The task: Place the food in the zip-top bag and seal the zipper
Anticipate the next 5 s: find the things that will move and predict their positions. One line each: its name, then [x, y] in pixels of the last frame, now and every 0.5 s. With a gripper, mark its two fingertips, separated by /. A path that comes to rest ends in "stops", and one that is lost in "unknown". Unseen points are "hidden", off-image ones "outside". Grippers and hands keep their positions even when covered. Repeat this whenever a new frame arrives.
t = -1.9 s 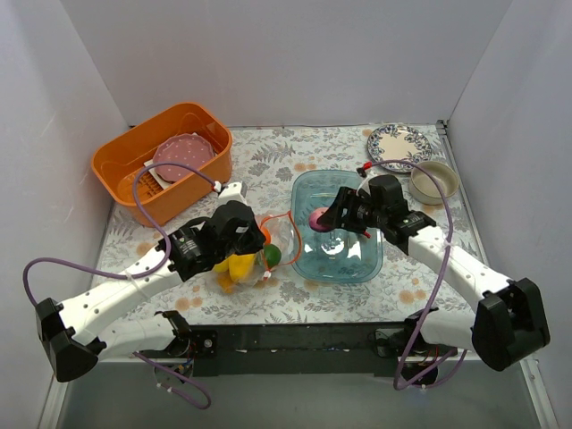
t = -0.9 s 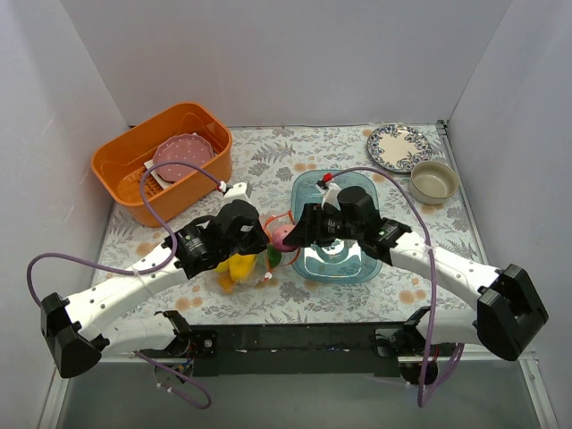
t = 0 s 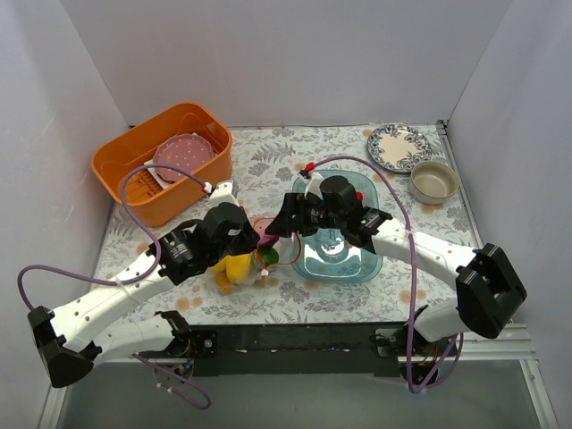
purple onion: [266, 234] [266, 234] [256, 237] stops
robot's right gripper: [266, 230]/[283, 228] [283, 234]/[286, 234] [267, 235]/[270, 234] [267, 232]/[273, 231] [315, 215]/[326, 214] [336, 225]/[357, 225] [336, 232]/[363, 231] [340, 229]/[363, 228] [343, 229]/[362, 226] [343, 226]/[359, 223] [347, 228]/[354, 227]

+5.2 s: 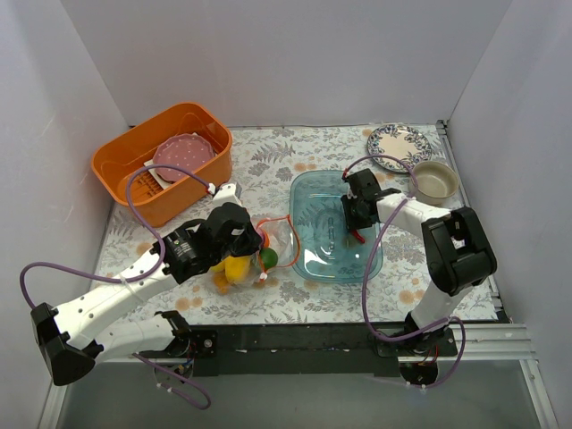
red chili pepper: [351, 220] [349, 217] [330, 220] [319, 236] [297, 256] [281, 246] [274, 236] [272, 236] [267, 239] stops
robot's right gripper: [347, 228]/[353, 227] [345, 222]/[349, 222] [328, 230]/[330, 229] [320, 250]/[322, 249] [301, 269]/[302, 268] [283, 255]/[284, 255] [276, 248]/[278, 248] [270, 242]/[273, 242] [262, 248]/[266, 247] [260, 245]/[273, 243] [283, 234]/[296, 232]

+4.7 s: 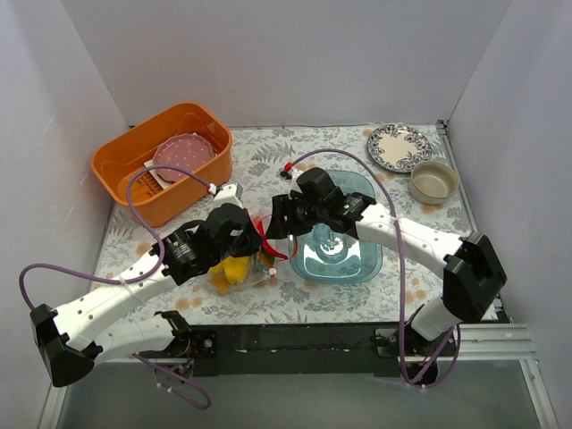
clear zip-top bag with orange zipper: [251, 250] [251, 250] [250, 248] [248, 244] [231, 235] [238, 240] [260, 246] [265, 249] stops
red chili pepper: [266, 240] [266, 240] [266, 238] [265, 233] [237, 223] [249, 228] hidden hidden [291, 240] stops
yellow bell pepper: [236, 266] [236, 266] [235, 266] [234, 264] [223, 260] [233, 262] [255, 262] [257, 266] stops
green lime: [265, 258] [265, 258] [264, 256] [262, 252] [245, 236] [254, 239] hidden hidden hidden hidden hidden
robot's left gripper: [260, 239]/[262, 238] [260, 238]/[262, 238] [260, 238]/[262, 238] [256, 238]/[258, 237] [231, 215]/[232, 215] [234, 222]/[236, 222] [283, 232]/[285, 232] [292, 248]/[295, 248] [291, 262]/[296, 262] stops
robot's right gripper: [266, 236]/[280, 232] [291, 240]/[304, 239] [293, 244]/[297, 244] [285, 237]/[285, 237] [254, 189]/[254, 189] [260, 215]/[260, 215] [288, 233]/[288, 233] [306, 240]/[306, 240] [308, 240]/[308, 240] [305, 234]/[320, 240] [299, 234]/[313, 241]

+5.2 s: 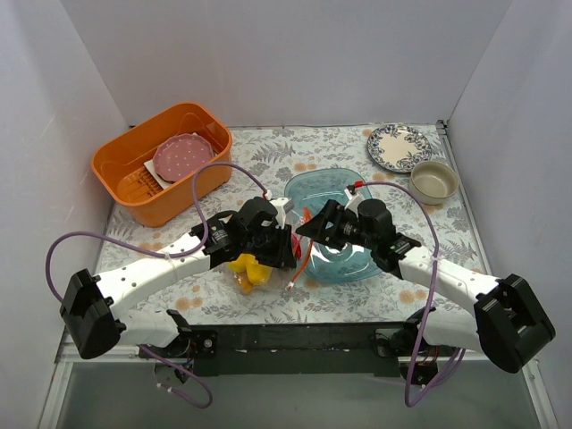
clear zip-top bag with orange zipper: [267, 251] [268, 251] [271, 251] [275, 248] [277, 248] [278, 248] [279, 247] [272, 244] [261, 238] [271, 235] [271, 235]
purple onion: hidden hidden [266, 232] [267, 235] [268, 235] [269, 234] [270, 234] [264, 231] [252, 225] [258, 222] [258, 222]
red chili pepper: [291, 240] [291, 239] [290, 236] [292, 235] [293, 235] [294, 235] [294, 235] [289, 233] [278, 230] [282, 223] [282, 223]
yellow bell pepper: [257, 268] [258, 268] [261, 266] [263, 262] [263, 262] [265, 261] [265, 260] [261, 256] [251, 249] [258, 247] [258, 247]
green lime: hidden hidden [286, 252] [288, 252] [289, 252] [291, 252] [291, 252] [285, 250] [274, 247] [281, 242] [282, 242]
robot's left gripper: [291, 264]/[296, 265] [292, 266]/[297, 267] [268, 249]/[289, 251] [266, 289]/[282, 281] [282, 292]/[294, 282] [291, 289]/[298, 284] [293, 285]/[296, 282] [283, 280]/[284, 279] [261, 268]/[262, 268] [282, 267]/[283, 267] [285, 264]/[286, 264]
robot's right gripper: [297, 229]/[311, 236] [301, 232]/[301, 232] [304, 230]/[304, 230] [307, 231]/[307, 231] [308, 231]/[308, 231] [310, 231]/[310, 231] [310, 231]/[310, 231] [305, 233]/[305, 233] [289, 224]/[289, 224] [302, 218]/[315, 223] [299, 251]/[311, 255]

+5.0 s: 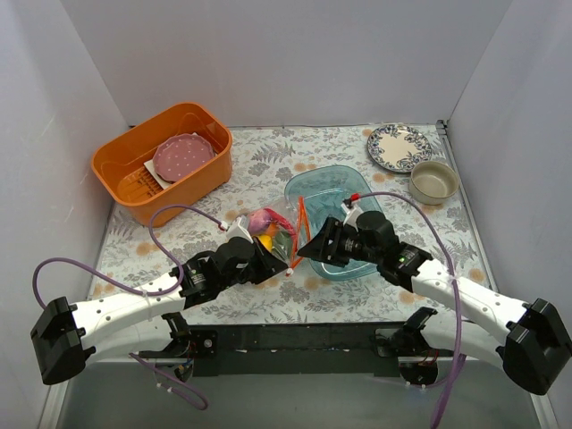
robot's left gripper: [285, 264]/[286, 264] [285, 264]/[286, 263] [285, 264]/[286, 263] [285, 264]/[286, 263] [281, 265]/[285, 263] [279, 274]/[287, 268] [278, 274]/[285, 268] [284, 270]/[290, 264] [288, 267]/[291, 264] stops
robot's right gripper: [299, 251]/[311, 256] [288, 269]/[294, 272] [288, 267]/[289, 268] [287, 269]/[290, 270] [292, 270]/[292, 270] stops

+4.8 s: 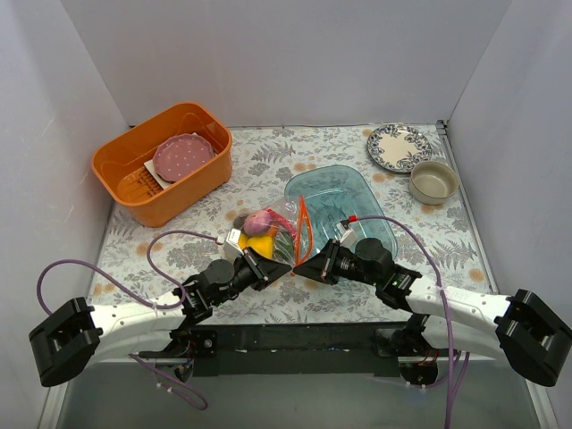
robot's left gripper: [290, 266]/[290, 266] [290, 268]/[290, 268] [290, 271]/[291, 271] [289, 271]/[289, 271] [288, 273]/[289, 272] [289, 276]/[291, 274] [291, 278]/[295, 274] [289, 273]/[294, 268] stops

